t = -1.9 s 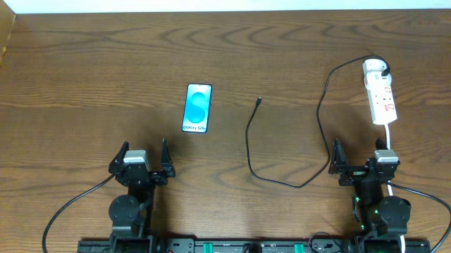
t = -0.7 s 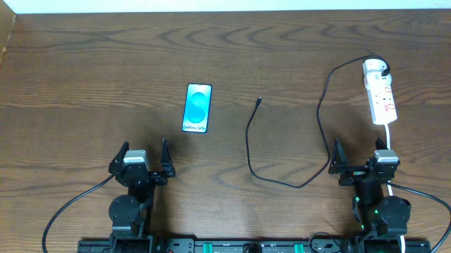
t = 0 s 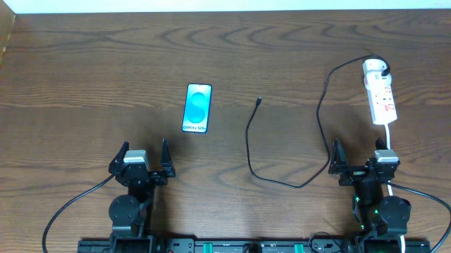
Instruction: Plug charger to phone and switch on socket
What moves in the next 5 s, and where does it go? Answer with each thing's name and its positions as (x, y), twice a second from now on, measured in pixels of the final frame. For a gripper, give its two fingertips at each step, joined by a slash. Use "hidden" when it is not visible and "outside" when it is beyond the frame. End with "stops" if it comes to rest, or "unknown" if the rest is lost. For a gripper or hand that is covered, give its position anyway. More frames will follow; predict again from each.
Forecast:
robot's left gripper: (117, 145)/(157, 147) (117, 145)/(157, 147) (117, 145)/(157, 147) (127, 147)/(164, 151) (130, 125)/(168, 131) (133, 100)/(171, 104) (154, 80)/(189, 83) (176, 99)/(205, 100) (185, 98)/(214, 102) stops

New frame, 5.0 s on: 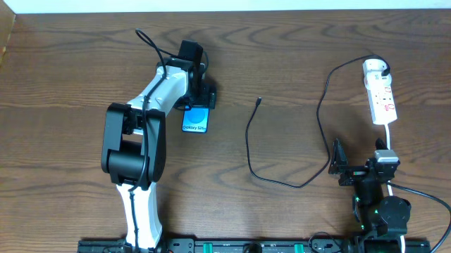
smartphone with blue screen: (197, 108) (195, 110) (194, 110) (194, 110) (203, 108) (219, 103) (229, 92) (236, 82) (242, 72) (244, 69) (245, 67)
robot's left gripper: (185, 101)/(212, 104) (183, 105)/(210, 108) (187, 108)/(211, 111) (187, 110)/(210, 113) (192, 106)/(216, 106) (214, 108)/(234, 98) (225, 100)/(241, 86) (234, 87)/(247, 67) (245, 80)/(254, 58) (247, 83)/(253, 55) (248, 84)/(251, 54)
robot's right gripper: (336, 141)/(375, 140) (336, 141)/(375, 140) (336, 141)/(375, 140) (336, 141)/(375, 140) (336, 141)/(375, 140) (336, 141)/(375, 140) (336, 141)/(375, 140) (337, 140)/(376, 139) (328, 140)/(362, 140) (320, 125)/(353, 131) (309, 124)/(337, 129)

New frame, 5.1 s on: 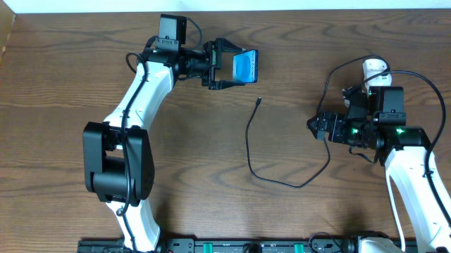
smartphone with blue screen: (245, 67) (240, 67) (240, 67) (240, 67) (240, 67) (242, 65) (247, 60) (252, 54) (253, 40) (248, 44) (243, 44)
robot's left gripper: (248, 84)/(251, 54) (242, 78)/(248, 51) (242, 78)/(249, 52) (242, 78)/(250, 52) (243, 78)/(250, 52) (242, 77)/(249, 51) (241, 80)/(252, 49) (244, 61)/(256, 36) (248, 44)/(254, 23) (246, 38)/(250, 22) (247, 30)/(247, 29)
robot's right gripper: (309, 123)/(337, 129) (291, 99)/(315, 98) (254, 69)/(275, 66) (234, 71)/(252, 68) (236, 70)/(244, 69) (242, 68)/(242, 68) (255, 59)/(255, 59) (259, 56)/(259, 56) (252, 40)/(252, 40) (243, 43)/(243, 44) (242, 41)/(242, 47)

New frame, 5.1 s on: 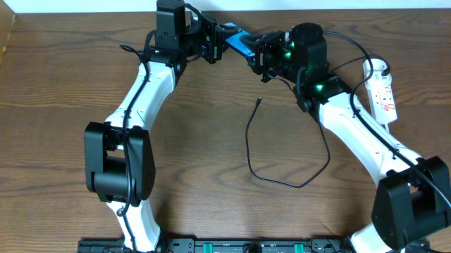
smartphone with blue screen: (242, 44) (205, 46) (198, 51) (199, 51) (199, 51) (199, 52) (197, 53) (198, 44) (209, 33) stops
black charger cable: (309, 124) (309, 124) (309, 124) (309, 124) (308, 124) (306, 122) (305, 118) (297, 115) (293, 112) stops
robot's left gripper: (247, 30)/(247, 29) (210, 27)/(210, 26) (201, 36)/(202, 35) (201, 36)/(202, 35) (201, 36)/(202, 35) (202, 36)/(202, 36) (205, 38)/(205, 37) (203, 29)/(203, 28) (217, 15)/(217, 14) stops
robot's right gripper: (242, 38)/(242, 49) (272, 45)/(284, 65) (259, 90)/(276, 99) (248, 106)/(260, 113) (247, 105)/(253, 108) (244, 103)/(244, 103) (243, 94)/(243, 94) (229, 96)/(229, 96) (227, 88)/(227, 88) (226, 86)/(226, 86) (226, 83)/(226, 83)

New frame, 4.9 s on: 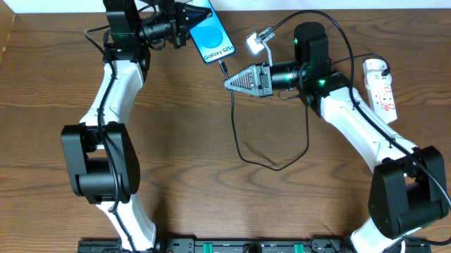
smartphone with blue screen: (209, 31) (209, 31) (209, 31) (209, 31) (207, 31) (208, 32) (209, 33) (212, 34) (216, 40) (216, 59) (211, 102)
black charger cable: (292, 110) (292, 110) (292, 110) (292, 109) (292, 109) (292, 109) (291, 110) (291, 111) (292, 113) (291, 121) (292, 137)
robot's left gripper: (216, 13)/(216, 12) (216, 14)/(216, 13) (216, 14)/(216, 13) (215, 13)/(215, 13) (213, 13)/(213, 12) (220, 15)/(220, 14) (221, 17)/(221, 16) (222, 17)/(222, 16) (231, 25)/(231, 25) (227, 51)/(227, 51) (220, 91)/(221, 91)
robot's right gripper: (226, 84)/(226, 84) (226, 83)/(226, 83) (227, 83)/(227, 83) (226, 81)/(226, 81) (225, 78)/(225, 78) (225, 78)/(225, 78) (223, 79)/(223, 79) (223, 79)/(223, 79) (227, 77)/(229, 78) (266, 78)/(270, 82) (275, 89)/(282, 92)

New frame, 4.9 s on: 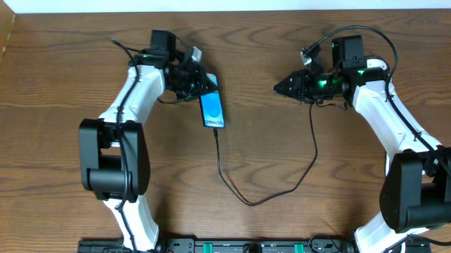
smartphone with blue screen: (211, 100) (214, 106) (215, 111) (213, 112) (206, 109) stops
robot's left gripper: (217, 88)/(218, 88) (220, 96)/(221, 96) (220, 103)/(223, 102) (217, 103)/(228, 99) (198, 100)/(218, 95) (183, 100)/(206, 96) (125, 55)/(168, 48) (107, 74)/(155, 67) stops
robot's right gripper: (276, 89)/(282, 91) (273, 93)/(281, 96) (271, 97)/(280, 99) (271, 97)/(280, 99) (271, 98)/(280, 101) (272, 100)/(282, 102) (281, 97)/(290, 99) (368, 74)/(368, 74) (414, 81)/(414, 81) (404, 79)/(404, 79) (393, 86)/(393, 86)

